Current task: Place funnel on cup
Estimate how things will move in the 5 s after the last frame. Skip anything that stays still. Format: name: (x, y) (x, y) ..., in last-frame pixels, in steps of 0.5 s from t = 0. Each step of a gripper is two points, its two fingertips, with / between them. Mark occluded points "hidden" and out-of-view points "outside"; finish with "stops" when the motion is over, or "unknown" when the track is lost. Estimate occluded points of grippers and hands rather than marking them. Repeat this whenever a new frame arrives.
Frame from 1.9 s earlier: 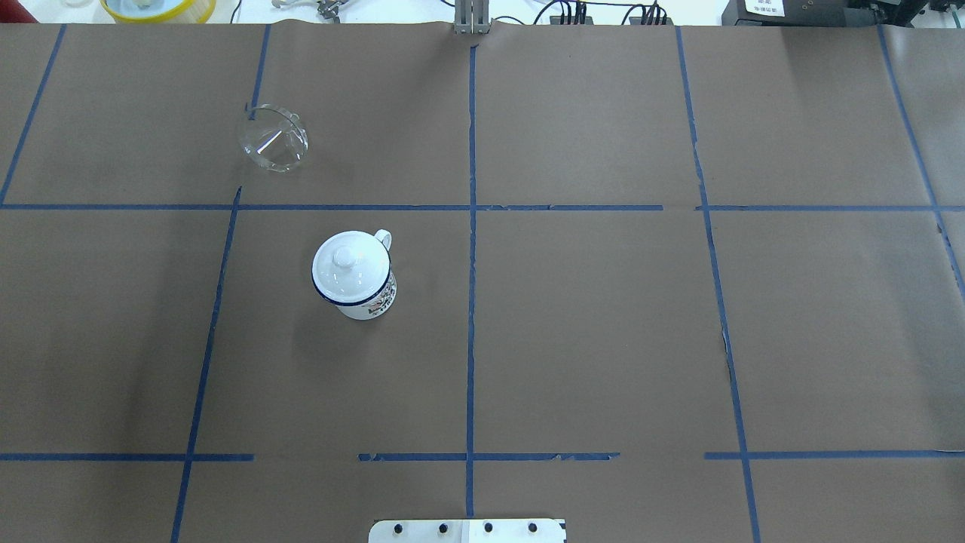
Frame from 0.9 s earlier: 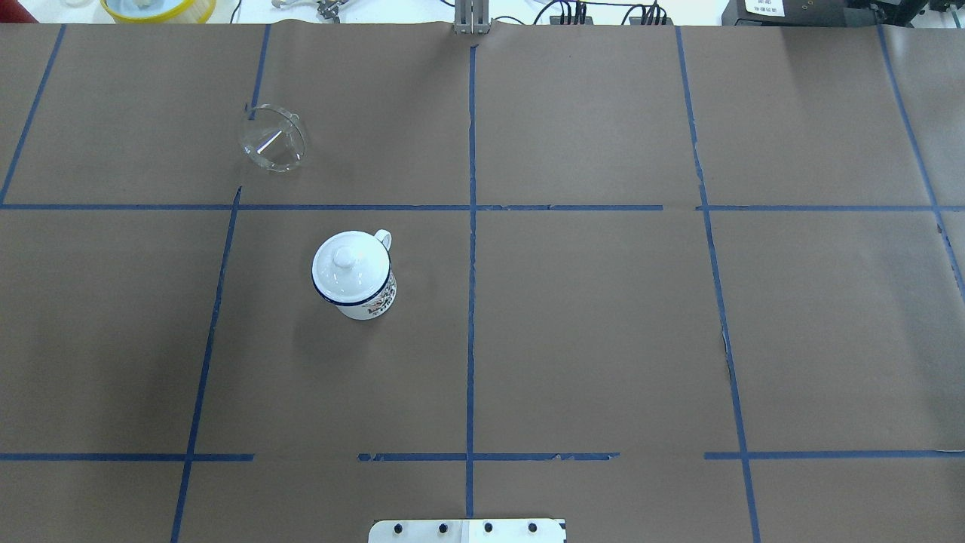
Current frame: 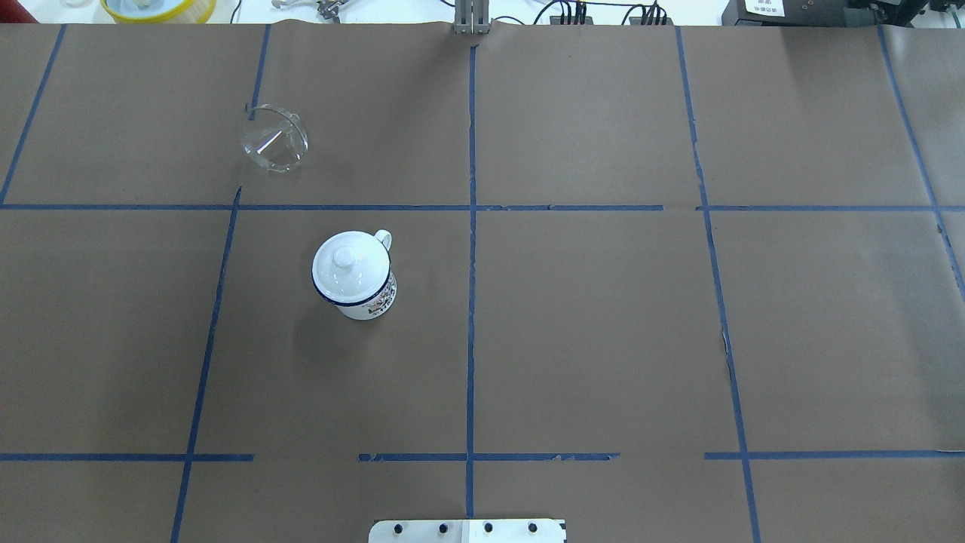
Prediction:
robot's left gripper: outside (17, 113)/(84, 127) (158, 160)/(223, 174) (248, 210)/(313, 223) (304, 251)/(368, 259) (312, 252)/(369, 258) (319, 254)/(364, 260) (324, 255)/(364, 261) (326, 254)/(366, 260) stops

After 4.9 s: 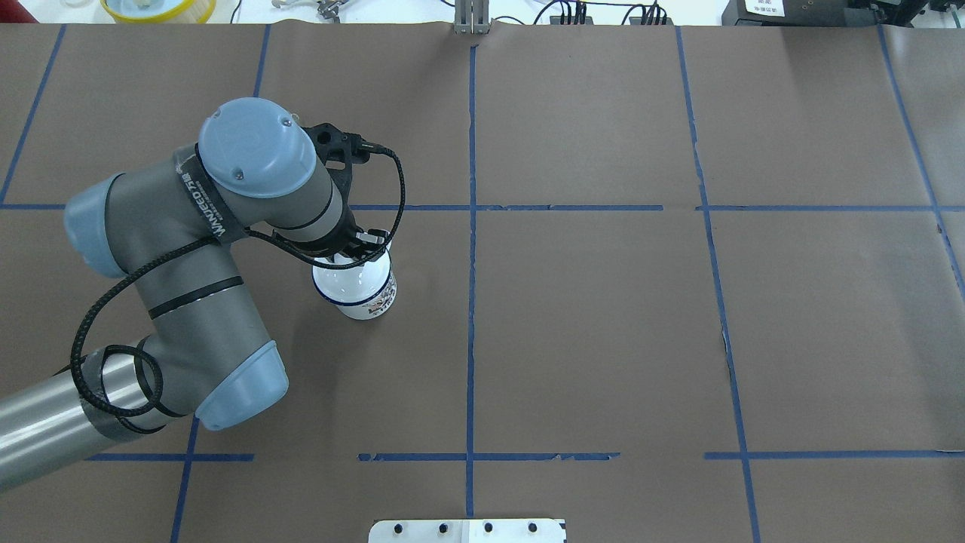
white round lid: (350, 265) (323, 251) (297, 237) (272, 227) (263, 248) (254, 270) (249, 289) stops
robot's left gripper: (333, 255)/(364, 260) (335, 255)/(359, 258) (309, 229)/(335, 234) (255, 214)/(279, 222) (203, 246)/(225, 253) (217, 272)/(238, 276) (230, 278)/(252, 282) (218, 265)/(272, 277) (217, 200)/(275, 203) (239, 167)/(290, 147) (256, 137)/(292, 99)

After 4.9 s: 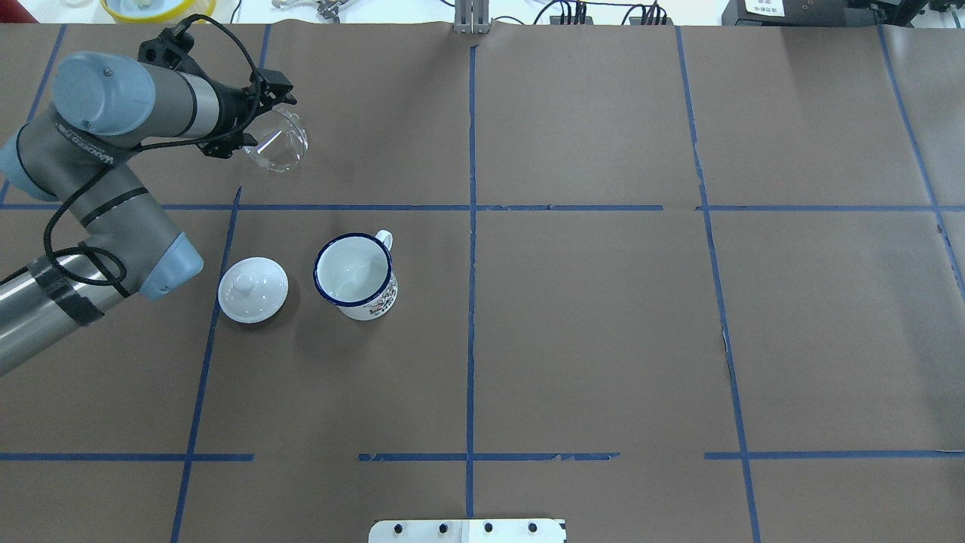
clear glass funnel: (274, 137) (274, 137) (274, 137) (274, 137) (274, 137) (274, 137) (274, 137) (278, 134) (270, 130) (233, 139) (270, 183)
robot's left gripper: (255, 140)/(292, 103) (261, 127)/(292, 87) (264, 132)/(295, 93) (278, 127)/(295, 105) (283, 123)/(296, 107) (287, 121)/(295, 110) (290, 123)/(297, 114) (295, 114)/(297, 112) (297, 99)/(298, 97) (272, 110)/(274, 108) (299, 159)/(302, 157)

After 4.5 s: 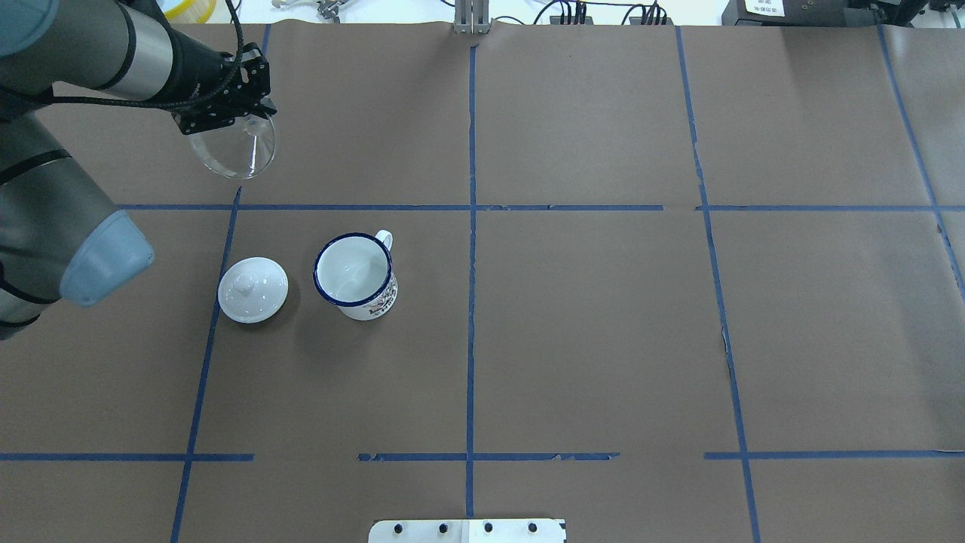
clear glass funnel: (232, 139) (271, 184) (309, 230) (344, 271) (349, 268) stops
robot's left gripper: (271, 110)/(273, 108) (301, 161)/(304, 160) (360, 244)/(363, 243) (387, 267)/(390, 267) (384, 269)/(387, 269) (362, 260)/(401, 258) (342, 253)/(409, 249) (263, 197)/(326, 197) (71, 139)/(133, 149) outside outside

